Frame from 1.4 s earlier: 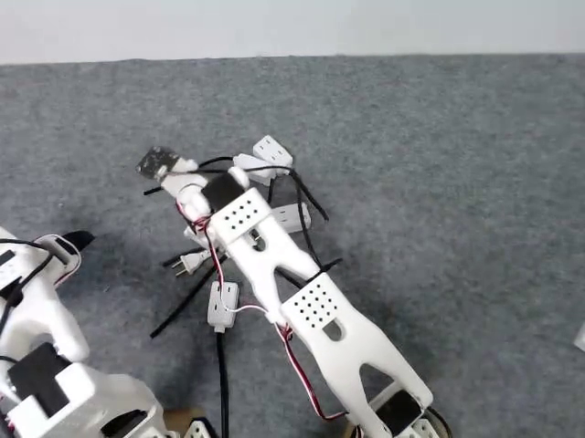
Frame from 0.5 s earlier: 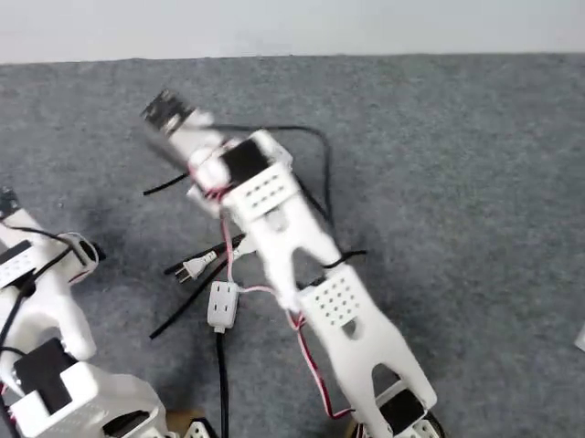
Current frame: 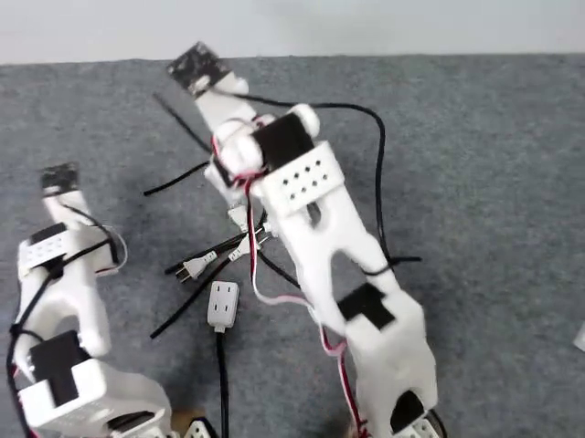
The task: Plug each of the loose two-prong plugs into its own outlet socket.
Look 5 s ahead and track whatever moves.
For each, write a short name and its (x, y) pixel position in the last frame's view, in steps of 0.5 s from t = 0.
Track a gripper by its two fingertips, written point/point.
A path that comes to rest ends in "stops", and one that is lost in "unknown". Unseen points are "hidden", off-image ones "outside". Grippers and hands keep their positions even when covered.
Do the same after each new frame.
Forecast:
white two-prong plug with black cord: (207, 150) (213, 186) (219, 222) (226, 251) (238, 250) (250, 250) (252, 248) (251, 246) (251, 243) (242, 240) (222, 230)
left gripper: (93, 272)/(116, 265) (115, 281)/(136, 280) (138, 290)/(156, 295) (154, 297)/(171, 307) (150, 297)/(166, 307) (145, 297)/(162, 306) (143, 297)/(159, 304) (141, 296)/(158, 303) (139, 295)/(156, 301) (139, 282)/(157, 288) (146, 279)/(162, 288)
right gripper: (229, 192)/(243, 181) (232, 226)/(246, 217) (235, 261)/(250, 252) (238, 288)/(253, 281) (242, 285)/(257, 280) (245, 282)/(261, 279) (246, 280)/(261, 276) (246, 278)/(261, 274) (247, 277)/(261, 272) (245, 276)/(260, 268) (238, 283)/(252, 272)

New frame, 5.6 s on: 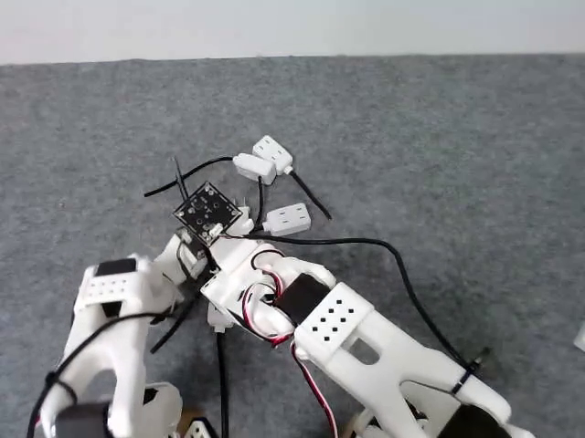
white two-prong plug with black cord: (207, 245) (222, 249) (225, 252) (225, 256) (224, 267) (230, 262) (269, 231) (308, 200) hidden hidden hidden
white outlet socket with black cord: (221, 338) (221, 338) (222, 337) (222, 336) (222, 339) (231, 338) (277, 319) (322, 300) hidden hidden hidden
left gripper: (157, 299)/(172, 310) (148, 298)/(163, 306) (138, 294)/(155, 300) (131, 290)/(149, 294) (126, 291)/(144, 293) (105, 292)/(124, 290) (102, 292)/(120, 289) (98, 292)/(117, 289) (100, 287)/(119, 284) (105, 277)/(124, 278) (156, 259)/(183, 256)
right gripper: (218, 292)/(232, 282) (218, 294)/(233, 285) (217, 296)/(233, 288) (216, 299)/(232, 292) (215, 306)/(230, 298) (222, 308)/(237, 299) (260, 285)/(276, 277) (299, 263)/(315, 255) outside outside outside

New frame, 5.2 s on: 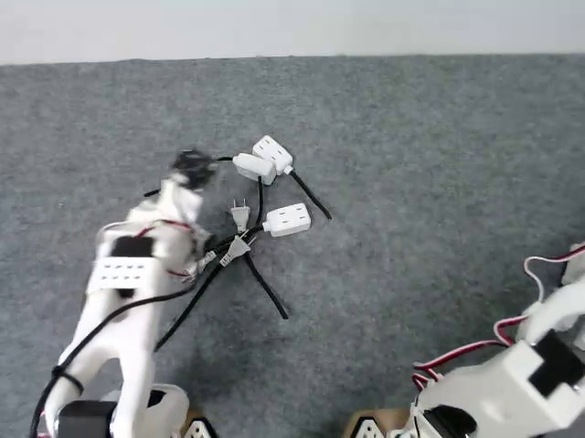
white outlet socket with black cord: (258, 231) (258, 231) (258, 231) (254, 229) (246, 224) (237, 219) (224, 272) (224, 330) (231, 344) stops
white two-prong plug with black cord: (208, 283) (208, 283) (208, 283) (210, 283) (215, 282) (220, 281) (222, 281) (222, 281) (222, 281) (222, 284) (221, 289)
left gripper: (181, 251)/(212, 246) (217, 234)/(243, 247) (253, 217)/(274, 248) (268, 204)/(287, 239) (251, 195)/(274, 217) (235, 186)/(261, 195) (219, 239)/(246, 243) (218, 298)/(246, 304) (218, 310)/(256, 316) (190, 299)/(232, 299) (147, 282)/(185, 274)
right gripper: outside outside outside (490, 301)/(507, 303) (486, 300)/(503, 302) (482, 300)/(499, 301) (481, 299)/(497, 301) (481, 299)/(497, 301) (472, 296)/(488, 297) (423, 293)/(436, 286) (350, 291)/(359, 273)

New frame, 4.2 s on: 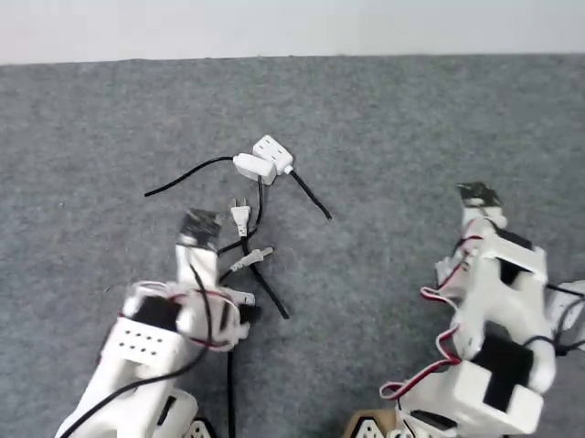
white two-prong plug with black cord: (222, 281) (221, 286) (220, 291) (219, 296) (234, 246) (307, 243) (348, 263) stops
left gripper: (216, 308)/(260, 314) (172, 292)/(213, 289) (129, 276)/(166, 265) (86, 259)/(120, 240) stops
right gripper: (466, 294)/(483, 294) (394, 292)/(405, 281) (321, 290)/(328, 268) (249, 288)/(250, 255) (273, 249)/(279, 234) (344, 265)/(354, 252) (378, 290)/(392, 274) (378, 295)/(396, 274) (380, 296)/(393, 275) (382, 297)/(388, 277) (383, 293)/(389, 278)

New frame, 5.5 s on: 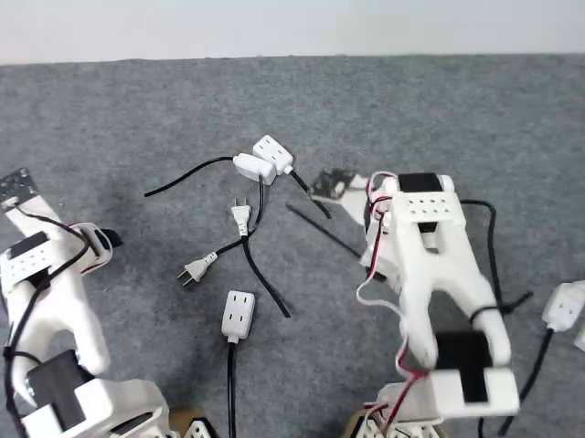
white two-prong plug with black cord: (349, 249) (298, 201) (229, 218) (242, 260) (279, 246) (330, 229) (348, 232) (351, 232) (353, 234) (353, 234) (329, 204)
left gripper: (86, 261)/(122, 243) (102, 259)/(133, 254) (153, 276)/(169, 294) (166, 308)/(178, 321) (139, 299)/(159, 306) stops
right gripper: (380, 281)/(389, 268) (327, 259)/(342, 246) (257, 275)/(272, 262) (247, 294)/(261, 283) (271, 283)/(287, 277) (322, 256)/(338, 255) (340, 251)/(358, 249) (339, 248)/(363, 246) (343, 255)/(361, 254) (344, 255)/(360, 254) (325, 237)/(342, 235)

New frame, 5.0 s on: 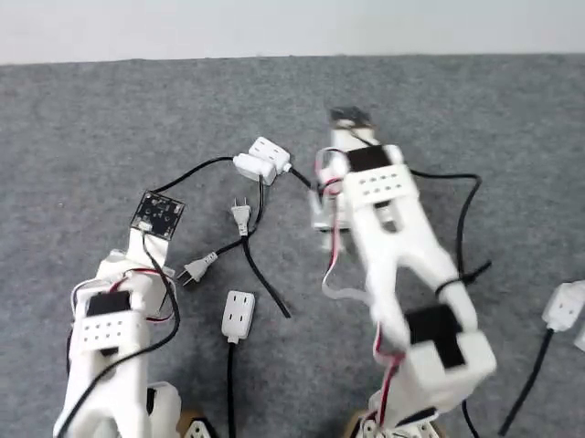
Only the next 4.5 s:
white two-prong plug with black cord: (329, 204) (227, 234) (230, 248) (249, 248) (243, 245) (260, 237) (333, 252) (344, 258) (341, 260) (346, 259)
left gripper: (143, 301)/(163, 308) (157, 285)/(174, 298) (170, 297)/(186, 312) (155, 303)/(172, 314) (145, 298)/(164, 308) stops
right gripper: (325, 237)/(342, 235) (238, 287)/(254, 279) (236, 296)/(252, 287) (239, 292)/(256, 287) (235, 294)/(251, 290) (249, 287)/(265, 282) (324, 285)/(340, 283) (337, 287)/(353, 284) (334, 290)/(351, 286) (345, 287)/(366, 283)

